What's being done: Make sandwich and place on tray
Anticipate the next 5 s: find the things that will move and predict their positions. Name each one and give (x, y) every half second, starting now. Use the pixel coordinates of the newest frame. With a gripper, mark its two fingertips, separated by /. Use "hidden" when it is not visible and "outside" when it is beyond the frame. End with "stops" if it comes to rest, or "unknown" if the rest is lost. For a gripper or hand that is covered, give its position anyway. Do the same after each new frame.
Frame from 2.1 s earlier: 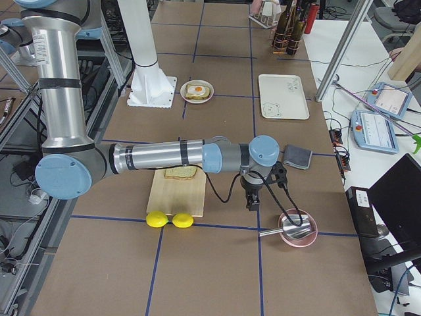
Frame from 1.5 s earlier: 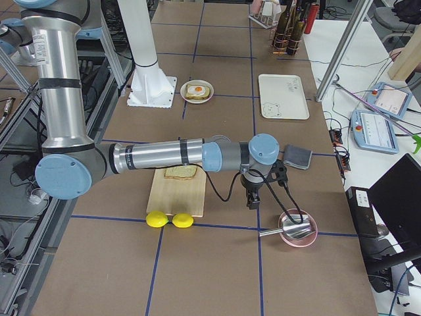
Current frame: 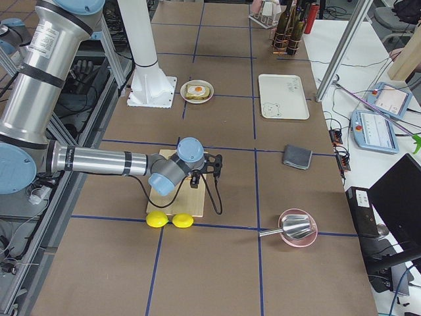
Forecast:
plain bread slice: hidden (180, 172) (180, 172) (180, 172) (180, 172) (180, 172) (180, 172) (180, 172) (183, 156) (194, 97) (197, 86)
robot's right gripper: (198, 163)/(194, 182) (192, 161)/(188, 178) (188, 163)/(184, 176) (186, 164)/(182, 177) (184, 167)/(180, 180) (182, 170)/(179, 181) (181, 174)/(179, 180) (181, 174)/(181, 175) (185, 155)/(185, 157) (202, 109)/(202, 111) (205, 88)/(205, 89)

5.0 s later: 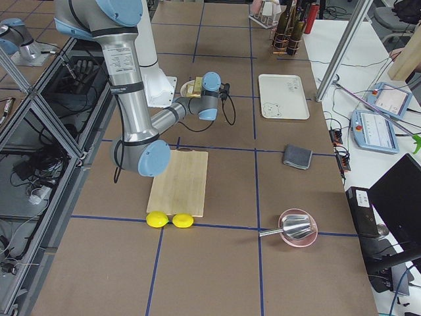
robot's left gripper: outside outside outside outside (242, 11)/(239, 13) (234, 27)/(233, 30) (218, 51)/(220, 54) (201, 68)/(203, 70) (194, 76)/(195, 78) (195, 79)/(196, 81) (196, 81)/(196, 82)
robot's right gripper: (205, 88)/(205, 89) (201, 91)/(201, 92) (200, 91)/(199, 93) (202, 84)/(200, 92) (214, 75)/(209, 90) (229, 85)/(221, 102) (227, 114)/(222, 132) (222, 129)/(218, 149) stops

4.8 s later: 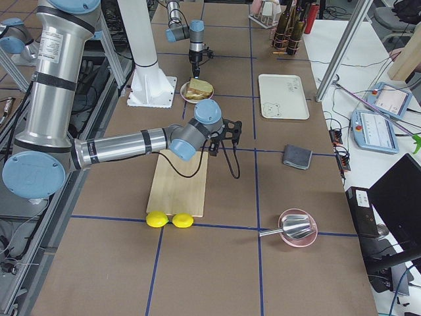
plain bread slice: (201, 86) (201, 86) (202, 86) (205, 85) (218, 81) (235, 79) (261, 81) (279, 84) (283, 86) (286, 88) (287, 88)
round white plate: (197, 92) (197, 92) (198, 92) (201, 91) (214, 88) (231, 86) (258, 89) (276, 91) (279, 92) (283, 94) (284, 94)
bread slice with fried egg: (197, 92) (197, 92) (198, 92) (201, 91) (214, 88) (231, 86) (256, 89) (274, 91) (278, 92) (282, 94) (282, 94)
robot's left gripper: (195, 80)/(196, 82) (196, 82)/(196, 83) (195, 82)/(196, 83) (196, 81)/(196, 81) (205, 77)/(205, 77) (222, 77)/(222, 77) (249, 81)/(249, 81) (265, 84)/(265, 84) (269, 86)/(269, 86) (269, 85)/(272, 86) (266, 78)/(270, 79)

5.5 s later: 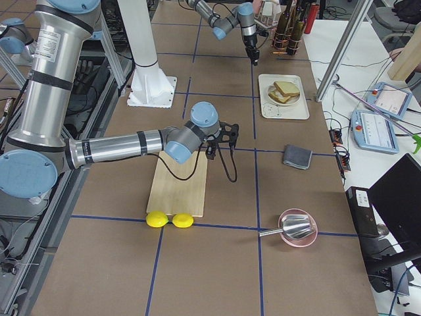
robot's left gripper: (251, 61)/(254, 63) (244, 35)/(245, 37) (243, 7)/(242, 10) outside outside outside outside outside outside stops
robot's right gripper: (218, 136)/(214, 155) (219, 152)/(219, 172) (215, 164)/(216, 186) (215, 169)/(216, 191) (213, 170)/(214, 192) (207, 175)/(208, 198) (207, 175)/(207, 198) stops

